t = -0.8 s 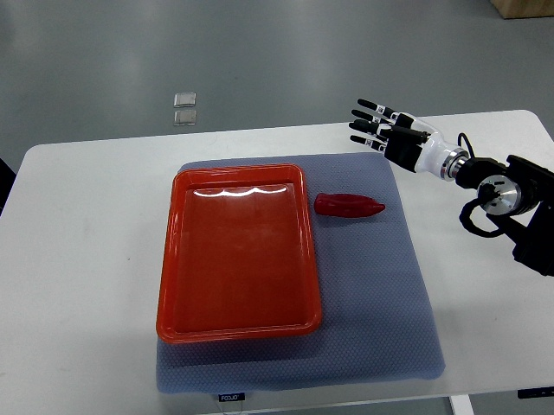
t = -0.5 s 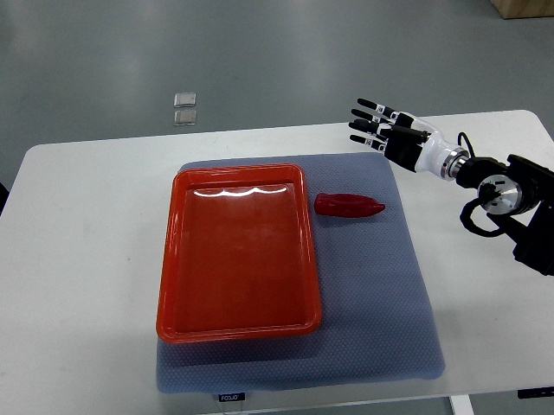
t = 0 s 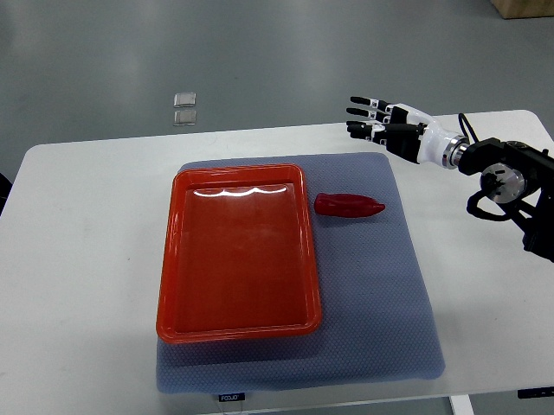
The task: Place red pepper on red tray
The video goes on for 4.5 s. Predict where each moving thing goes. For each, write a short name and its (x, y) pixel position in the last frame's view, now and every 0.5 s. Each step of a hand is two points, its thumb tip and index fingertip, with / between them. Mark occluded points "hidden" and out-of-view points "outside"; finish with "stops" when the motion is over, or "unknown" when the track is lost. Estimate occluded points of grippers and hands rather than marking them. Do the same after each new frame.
red pepper: (347, 205) (347, 205) (347, 205) (347, 205) (347, 205) (342, 199) (301, 195) (235, 220) (214, 249) (214, 254)
black and white robot hand (right): (348, 129)/(351, 99) (349, 170)/(336, 122) (347, 187)/(330, 144) (346, 203)/(325, 166) (345, 220)/(319, 188) (342, 207)/(324, 189) (306, 204)/(286, 187) (242, 227)/(216, 213) (260, 205)/(228, 151) (319, 148)/(325, 121)
human hand (left): outside outside outside outside outside outside outside (20, 68)/(23, 66) (39, 97)/(42, 99) (124, 108)/(127, 110)

